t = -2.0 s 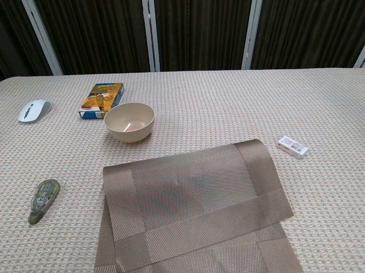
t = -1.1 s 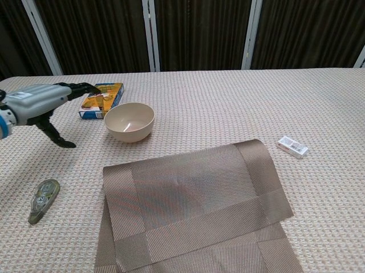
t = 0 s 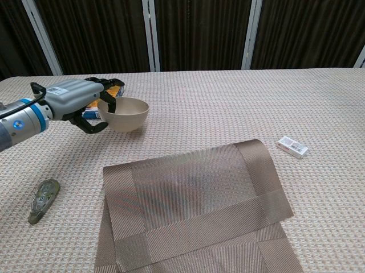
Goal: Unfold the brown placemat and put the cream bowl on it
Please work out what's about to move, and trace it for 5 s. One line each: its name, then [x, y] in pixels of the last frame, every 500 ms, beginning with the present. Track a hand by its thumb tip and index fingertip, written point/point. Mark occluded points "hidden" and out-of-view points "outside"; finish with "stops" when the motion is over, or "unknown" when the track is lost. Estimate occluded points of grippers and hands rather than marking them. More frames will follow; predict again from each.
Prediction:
cream bowl: [123, 114] [47, 117] [15, 142] stops
left robot hand: [107, 124]/[112, 112] [29, 129]/[34, 117] [9, 156]/[17, 94] [62, 208]/[100, 157] [96, 256]/[135, 218] [108, 267]/[143, 237] [120, 272]/[149, 247] [125, 267]/[149, 248] [131, 261]/[148, 254] [134, 257]/[140, 259] [136, 245]/[139, 249]

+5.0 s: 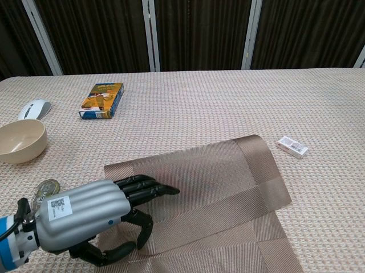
brown placemat: [195, 212] [191, 209] [188, 201] [187, 195] [187, 198] [187, 198] [187, 198] [187, 198] [187, 198] [187, 198] [184, 196]
left robot hand: [136, 245]/[139, 249] [147, 166]/[152, 168] [140, 101]/[143, 101] [101, 97]/[103, 84] [72, 101]/[76, 41] outside outside outside outside outside outside
right robot hand: outside outside outside outside outside outside [359, 242]/[279, 171] [320, 271]/[238, 215] [302, 272]/[225, 220] [279, 270]/[206, 214] [257, 232]/[220, 214]

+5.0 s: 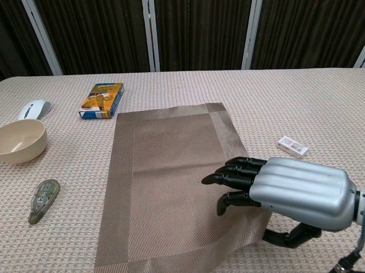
brown placemat: [184, 196] [192, 196] [231, 187] [251, 163] [251, 143] [246, 149] stops
left robot hand: outside outside outside outside outside outside [37, 120]/[64, 72] [105, 158]/[131, 118] [127, 170]/[148, 141] [138, 177]/[157, 151] [146, 176]/[161, 159]
right robot hand: [257, 232]/[220, 214] [281, 214]/[271, 218] [311, 159]/[308, 167] [311, 102]/[296, 102] [331, 72]/[273, 62] outside outside outside outside outside outside

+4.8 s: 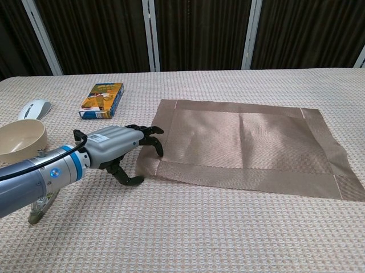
brown placemat: [246, 149] [246, 150] [245, 153] [237, 168] [216, 192] [203, 200] [192, 205] [183, 209] [180, 210] stops
left robot hand: [144, 179]/[162, 156] [149, 172]/[158, 163] [153, 174]/[158, 174] [144, 201]/[151, 202] [101, 226]/[107, 231] [77, 229]/[82, 234] [61, 232]/[65, 238] [35, 246]/[72, 218] [8, 213]/[72, 146] [0, 150]/[18, 106] [0, 157]/[4, 140]

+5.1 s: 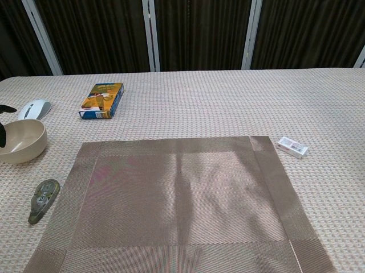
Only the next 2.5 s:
cream bowl: [18, 141] [21, 136] [89, 128] [155, 163] [166, 179] [166, 182]
left robot hand: [0, 157]/[2, 146] [0, 147]/[2, 142] [64, 141]/[67, 135] [128, 178]/[131, 173] [116, 183]/[151, 127] outside

